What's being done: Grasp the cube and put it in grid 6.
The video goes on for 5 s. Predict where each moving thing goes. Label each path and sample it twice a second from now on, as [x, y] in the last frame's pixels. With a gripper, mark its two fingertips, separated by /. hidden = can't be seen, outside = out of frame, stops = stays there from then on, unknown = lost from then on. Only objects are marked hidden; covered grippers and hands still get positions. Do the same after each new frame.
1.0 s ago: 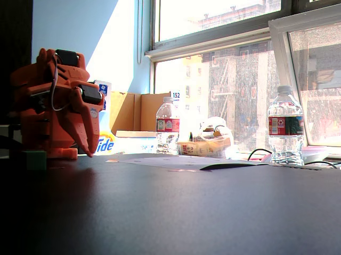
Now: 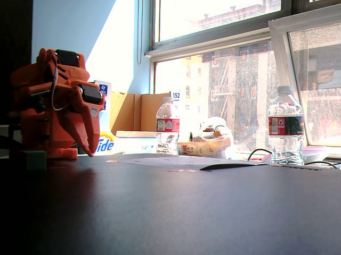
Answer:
small green cube: [35, 160] [35, 160] [35, 160] [35, 160] [35, 160] [35, 160] [44, 152] [58, 137] [73, 122] [109, 128] [145, 134]
orange robot gripper: [91, 156]/[93, 153] [91, 156]/[93, 153] [83, 155]/[86, 150] [60, 148]/[64, 145] [44, 146]/[52, 143] [35, 154]/[47, 152] [39, 151]/[52, 148] [53, 139]/[64, 137] [66, 128]/[76, 126] [102, 133]/[114, 133] [139, 138]/[153, 140]

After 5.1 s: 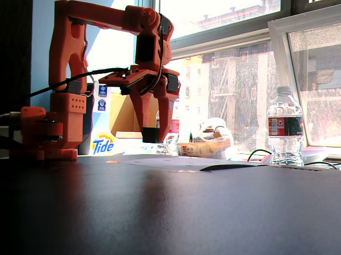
small green cube: [152, 135] [158, 154] [159, 157] stops
orange robot gripper: [146, 139]/[161, 141] [149, 156]/[168, 159] [147, 153]/[182, 157] [120, 135]/[141, 135] [94, 116]/[100, 113] [86, 128]/[88, 124] [82, 147]/[84, 144] [80, 157]/[82, 154] [82, 155]/[84, 151] stops

